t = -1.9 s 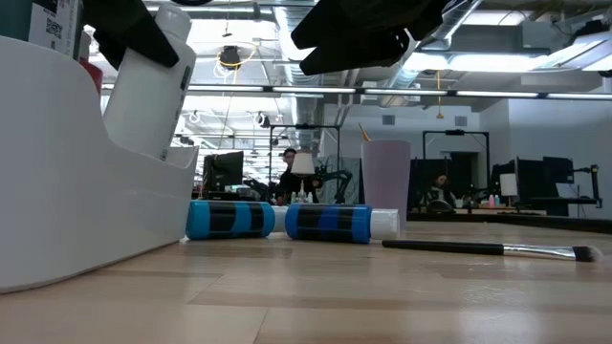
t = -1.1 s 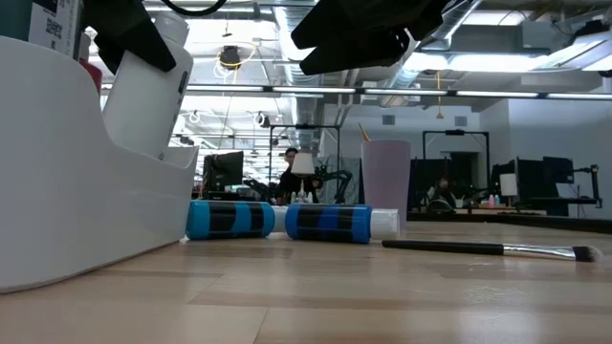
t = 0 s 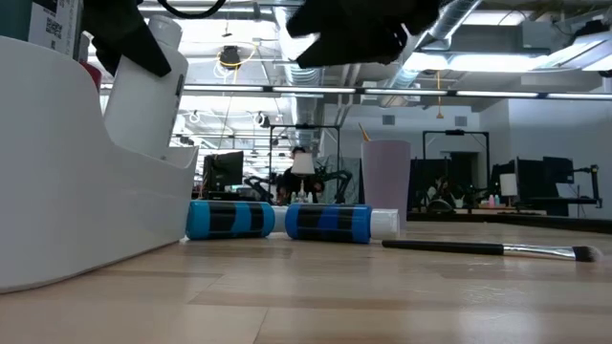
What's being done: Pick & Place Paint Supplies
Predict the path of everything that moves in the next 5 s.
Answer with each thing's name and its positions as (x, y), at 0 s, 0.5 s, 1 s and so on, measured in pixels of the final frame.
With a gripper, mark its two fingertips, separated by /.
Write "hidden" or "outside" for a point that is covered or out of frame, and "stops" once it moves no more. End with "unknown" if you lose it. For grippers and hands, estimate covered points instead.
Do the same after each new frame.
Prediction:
white paint bottle: (143, 107) (149, 105) (151, 103) (153, 103) (148, 105) (142, 109) (143, 110) (150, 110) (155, 111) stops
red paint bottle: (68, 109) (70, 109) (71, 109) (72, 109) (70, 109) (69, 109) (69, 109) (77, 109) (84, 110) stops
robot's left gripper: (169, 118)/(161, 103) (177, 112)/(171, 95) (182, 108)/(175, 90) (184, 105)/(179, 87) (185, 104)/(178, 85) (179, 107)/(168, 82) (176, 104)/(162, 78) (180, 74)/(166, 40) (189, 69)/(179, 37) (191, 67)/(182, 35) (197, 60)/(187, 27)
robot's right gripper: (288, 33)/(298, 63) (207, 92)/(236, 110) (188, 96)/(221, 119) (177, 70)/(210, 102) (111, 116)/(161, 137) (115, 122)/(163, 142) (116, 128)/(165, 146) (123, 128)/(171, 143) (140, 127)/(185, 139) (140, 103)/(184, 116) (191, 60)/(226, 72)

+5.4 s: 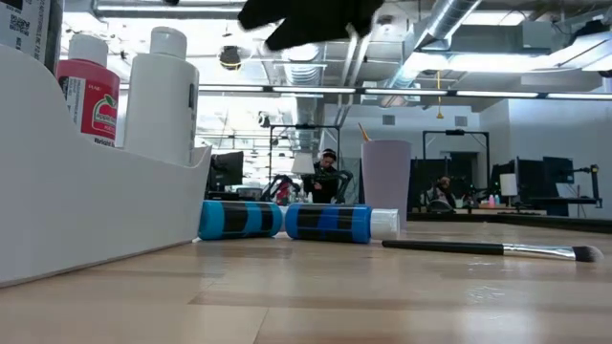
robot's left gripper: outside outside outside outside outside outside (351, 37)/(345, 5) (350, 47)/(351, 29) (350, 58)/(348, 35) (335, 82)/(328, 55) (339, 79)/(334, 52)
robot's right gripper: (244, 25)/(269, 46) (314, 56)/(326, 66) (314, 35)/(324, 57) (329, 34)/(335, 55) (357, 47)/(364, 69) (380, 25)/(380, 54) (382, 28)/(380, 54) (396, 96)/(399, 116) (402, 95)/(403, 119) (422, 127)/(423, 146) (432, 157)/(444, 175)

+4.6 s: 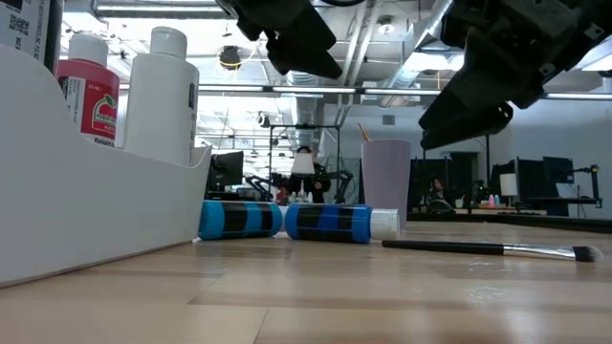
robot's left gripper: (337, 80)/(331, 53) (339, 79)/(334, 52) (343, 75)/(339, 47) (362, 51)/(363, 18) (362, 47)/(362, 13) (363, 47)/(362, 12) (364, 45)/(364, 10) (365, 42)/(365, 6) (366, 41)/(366, 5) (367, 40)/(368, 3) (352, 64)/(352, 28)
robot's right gripper: (422, 127)/(423, 146) (440, 170)/(454, 186) (487, 180)/(504, 193) (530, 110)/(544, 125) outside outside outside outside outside outside outside

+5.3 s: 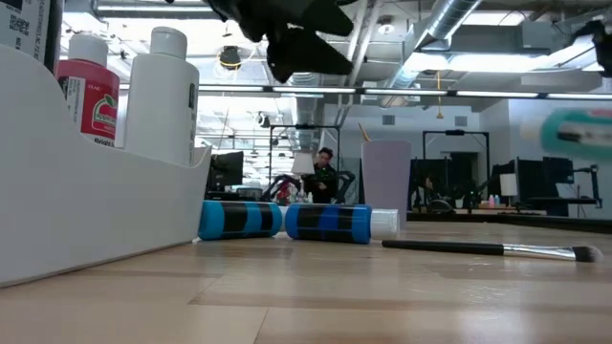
teal paint bottle: (589, 134) (541, 53) hidden hidden hidden (346, 0) (358, 0) (353, 8) (344, 9) (338, 4) (335, 3)
robot's left gripper: (349, 74)/(349, 40) outside outside outside outside outside outside outside outside outside outside
robot's right gripper: outside (595, 67)/(593, 91) outside outside outside outside outside outside/(333, 20) outside/(322, 20) outside/(311, 14) outside/(306, 24)

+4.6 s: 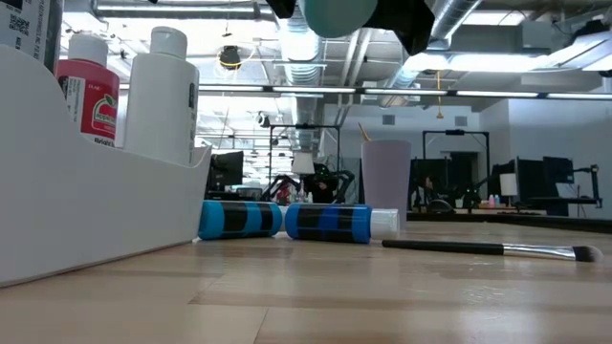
teal paint bottle: (337, 3) (334, 3) (326, 6) (294, 7) hidden hidden (57, 0) (43, 24) (45, 37) (47, 50) (40, 51)
robot's left gripper: outside outside outside outside outside outside outside outside (96, 42)/(66, 12) (101, 68)/(76, 44) (96, 83)/(68, 60)
robot's right gripper: outside/(309, 19) outside/(306, 23) outside/(306, 26) outside/(324, 52) outside/(332, 43) (338, 7)/(343, 64) (338, 14)/(343, 69) (338, 13)/(343, 69) (336, 11)/(342, 68) (333, 13)/(340, 68) (333, 19)/(340, 73)

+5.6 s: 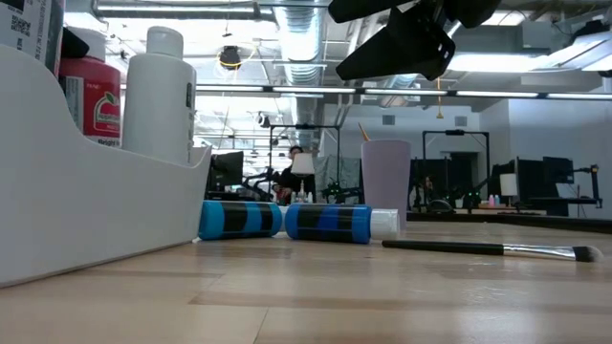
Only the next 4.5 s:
teal paint bottle: (29, 50) (33, 55) (27, 55) hidden hidden (40, 94) (41, 96) (33, 94) stops
robot's left gripper: (81, 70)/(44, 42) (92, 62)/(59, 36) (92, 41)/(55, 10) (85, 61)/(48, 31) (85, 81)/(51, 57) (100, 92)/(67, 67) (91, 111)/(54, 89) (86, 93)/(45, 65) (88, 93)/(39, 58) (83, 55)/outside

